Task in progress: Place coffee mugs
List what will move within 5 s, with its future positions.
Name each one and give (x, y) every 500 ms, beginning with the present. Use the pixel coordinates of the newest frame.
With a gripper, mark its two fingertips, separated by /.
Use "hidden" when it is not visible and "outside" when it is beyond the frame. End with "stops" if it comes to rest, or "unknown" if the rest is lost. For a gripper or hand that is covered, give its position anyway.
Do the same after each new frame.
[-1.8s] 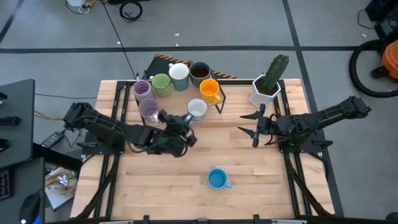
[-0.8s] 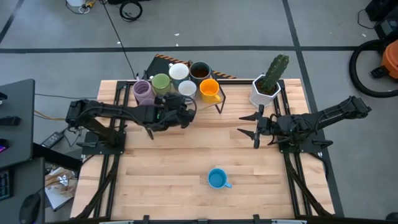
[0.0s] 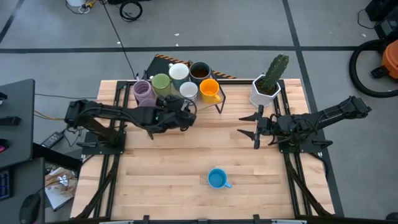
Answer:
robot's left gripper: (181, 99)/(189, 104) (182, 97)/(190, 104) (180, 105)/(186, 115) (177, 125)/(181, 135) (169, 129)/(173, 139) (167, 132)/(169, 141) (165, 140)/(165, 147) (164, 130)/(165, 136) (164, 129)/(165, 135) (164, 145)/(162, 151) (163, 149)/(161, 154)
robot's right gripper: (237, 130)/(238, 119) (237, 129)/(238, 119) (234, 125)/(236, 115) (216, 128)/(218, 117) (198, 122)/(198, 111) (189, 119)/(189, 108) (188, 121)/(188, 110) (187, 120)/(188, 109) (182, 121)/(184, 111) (175, 110)/(176, 101) (175, 107)/(177, 98)

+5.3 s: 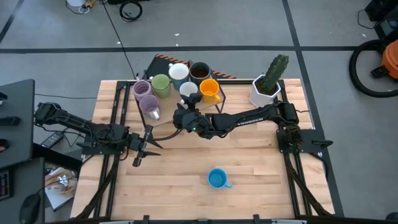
robot's right gripper: (178, 103)/(181, 95) (183, 103)/(186, 95) (187, 104)/(190, 96) (189, 105)/(192, 97) (190, 106)/(194, 97) (193, 103)/(197, 94) (184, 103)/(188, 94) (191, 101)/(194, 93) (194, 101)/(196, 94) (203, 101)/(207, 92) (215, 103)/(220, 95)

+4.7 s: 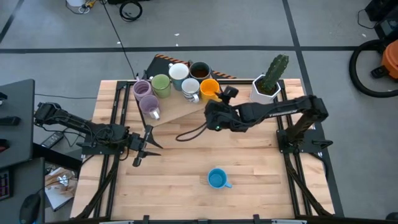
robot's left gripper: (163, 149)/(161, 155) (163, 148)/(161, 154) (163, 148)/(161, 154) (163, 148)/(161, 154) (163, 148)/(161, 154) (163, 148)/(161, 154) (163, 148)/(161, 154) (164, 146)/(162, 152) (167, 142)/(166, 148) (170, 152)/(169, 158) (169, 156)/(168, 161)
robot's right gripper: (210, 101)/(215, 93) (216, 102)/(222, 94) (214, 101)/(220, 93) (214, 100)/(220, 94) (212, 99)/(218, 92) (212, 97)/(218, 91) (213, 98)/(220, 91) (219, 101)/(225, 93) (220, 121)/(220, 111) (218, 137)/(218, 127) (226, 156)/(226, 146)

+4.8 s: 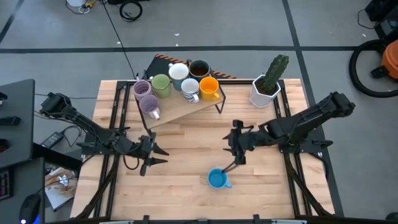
blue mug: (218, 179) (218, 179) (218, 179) (218, 179) (218, 179) (218, 179) (214, 175) (206, 165) (194, 153) (181, 128) (177, 115)
robot's left gripper: (169, 155)/(168, 161) (169, 156)/(168, 161) (169, 155)/(168, 160) (169, 155)/(168, 160) (169, 155)/(168, 160) (169, 155)/(168, 160) (169, 155)/(168, 160) (169, 154)/(168, 159) (165, 166)/(163, 171) stops
robot's right gripper: (222, 149)/(222, 139) (229, 168)/(229, 158) (229, 187)/(228, 177) (231, 194)/(231, 184) (226, 194)/(226, 186) (225, 192)/(225, 188) (221, 187)/(221, 184) (212, 177)/(212, 174) (201, 165)/(201, 163) (188, 138)/(188, 136) (177, 120)/(178, 118)

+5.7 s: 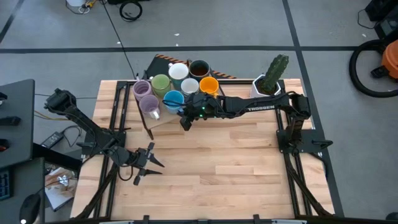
robot's left gripper: (164, 168)/(162, 174) (164, 168)/(162, 174) (164, 168)/(162, 174) (164, 168)/(162, 174) (164, 168)/(162, 174) (164, 168)/(162, 174) (164, 168)/(162, 174) (164, 168)/(162, 174) (162, 173)/(159, 179) (163, 156)/(162, 163) (161, 144)/(159, 150)
robot's right gripper: (177, 114)/(179, 112) (176, 113)/(177, 111) (176, 114)/(178, 112) (174, 118)/(177, 113) (175, 118)/(180, 112) (175, 119)/(180, 112) (179, 121)/(184, 113) (182, 126)/(185, 116) (211, 129)/(214, 120) (229, 125)/(232, 117) (241, 121)/(244, 114)

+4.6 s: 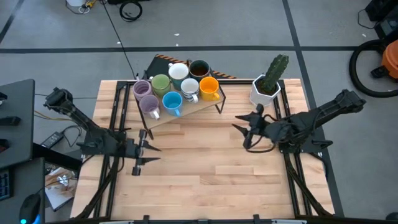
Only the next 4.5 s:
robot's left gripper: (162, 152)/(161, 159) (160, 142)/(158, 148) (157, 135)/(156, 141) stops
robot's right gripper: (231, 125)/(234, 117) (243, 120)/(246, 113) (251, 115)/(252, 109) (249, 106)/(250, 103) (249, 105)/(249, 103) stops

